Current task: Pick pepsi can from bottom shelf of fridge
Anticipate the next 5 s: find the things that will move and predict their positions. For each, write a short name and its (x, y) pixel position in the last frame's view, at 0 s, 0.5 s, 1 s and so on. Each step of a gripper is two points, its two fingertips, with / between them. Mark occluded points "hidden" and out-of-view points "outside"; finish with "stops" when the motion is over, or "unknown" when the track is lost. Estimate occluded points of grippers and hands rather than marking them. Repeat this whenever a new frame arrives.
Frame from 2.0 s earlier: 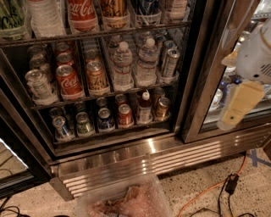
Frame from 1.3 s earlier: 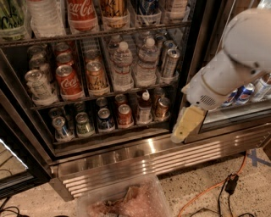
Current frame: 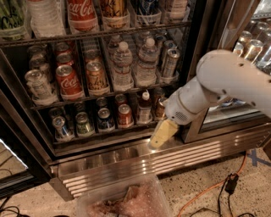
robot gripper: (151, 148)/(163, 103) (144, 149)/(159, 105) (138, 150)/(154, 107) (130, 154)/(148, 113) (120, 163)/(137, 125) (113, 168)/(131, 133) (109, 167)/(130, 134) (104, 167)/(129, 133) (99, 163)/(128, 129) (98, 161)/(127, 129) (95, 157)/(124, 126)

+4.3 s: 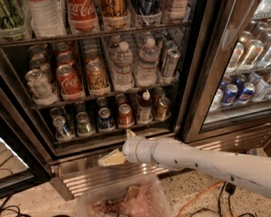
robot gripper: (99, 163)/(127, 130) (96, 158)/(125, 127) (92, 155)/(122, 125) (90, 152)/(121, 123) (91, 152)/(122, 123) (87, 150)/(118, 121) (83, 147)/(114, 119) (86, 143)/(116, 117) (86, 139)/(116, 116) (86, 137)/(115, 114) (87, 134)/(115, 114)

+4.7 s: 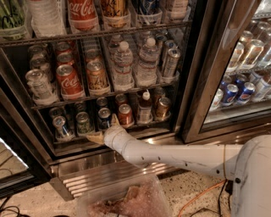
robot gripper: (86, 136)/(114, 114) (88, 132)/(115, 113) (90, 130)/(115, 114) (91, 129)/(114, 115) (93, 127)/(114, 115) (96, 124)/(115, 114) (94, 124)/(114, 113) (93, 123)/(112, 113) (93, 122)/(111, 112) (94, 121)/(111, 112) (92, 119)/(111, 110)

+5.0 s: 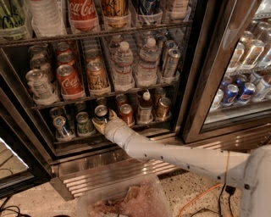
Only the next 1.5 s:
blue pepsi can: (102, 117) (104, 120) (106, 124) (107, 126)
robot gripper: (92, 119)/(111, 110) (94, 124)/(112, 112) (95, 128)/(114, 115) (97, 131)/(115, 117)

